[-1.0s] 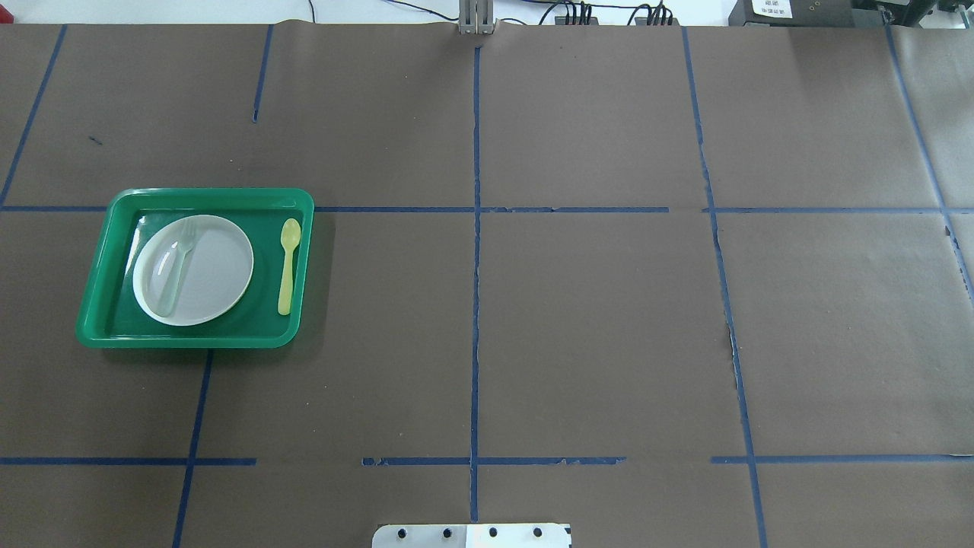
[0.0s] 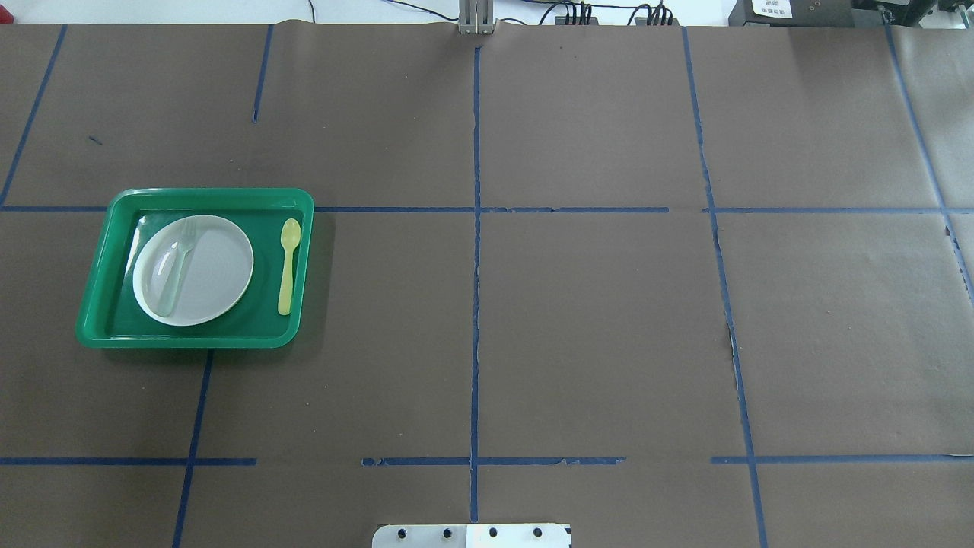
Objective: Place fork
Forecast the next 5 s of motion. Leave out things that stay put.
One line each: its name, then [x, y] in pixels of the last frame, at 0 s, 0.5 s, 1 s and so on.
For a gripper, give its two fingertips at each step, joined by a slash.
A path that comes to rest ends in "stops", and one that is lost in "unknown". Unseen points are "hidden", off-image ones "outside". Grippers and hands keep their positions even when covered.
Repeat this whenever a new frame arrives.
translucent plastic fork: [178, 268] [178, 268] [178, 268] [178, 268] [178, 268] [178, 268] [178, 268] [179, 268] [186, 269] [168, 255] [129, 241]
robot's left gripper: outside outside [80, 216]/[135, 226] [131, 245]/[182, 253] [143, 266]/[184, 271] [146, 278]/[186, 284] [155, 288]/[189, 293] [168, 291]/[186, 294] [179, 296]/[191, 298] [164, 266]/[176, 267] [125, 261]/[138, 261]

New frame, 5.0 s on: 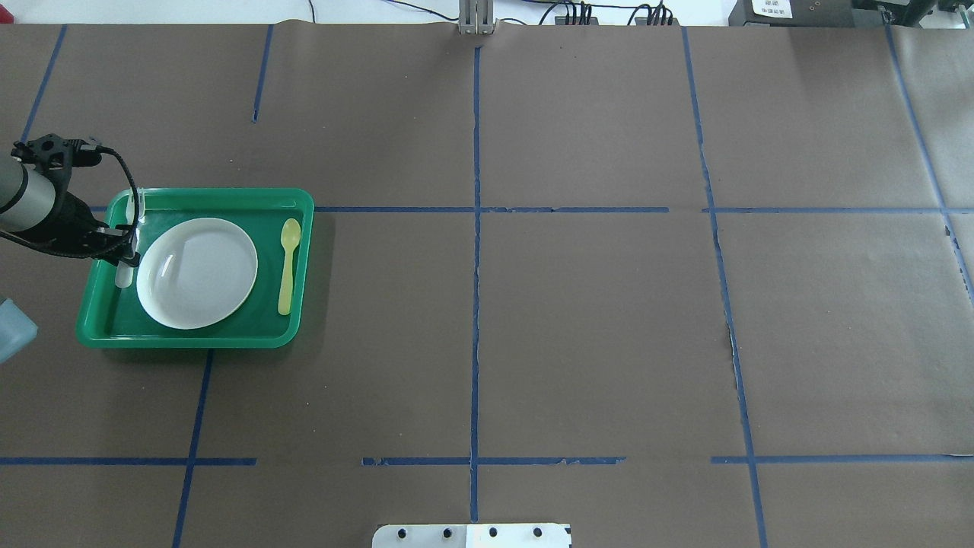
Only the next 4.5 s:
translucent plastic fork: [129, 241] [118, 251] [134, 262] stops
robot's left gripper: [125, 261]/[138, 261] [108, 274]/[123, 275] [88, 272]/[140, 273] [20, 245]/[78, 247] outside outside outside outside stops

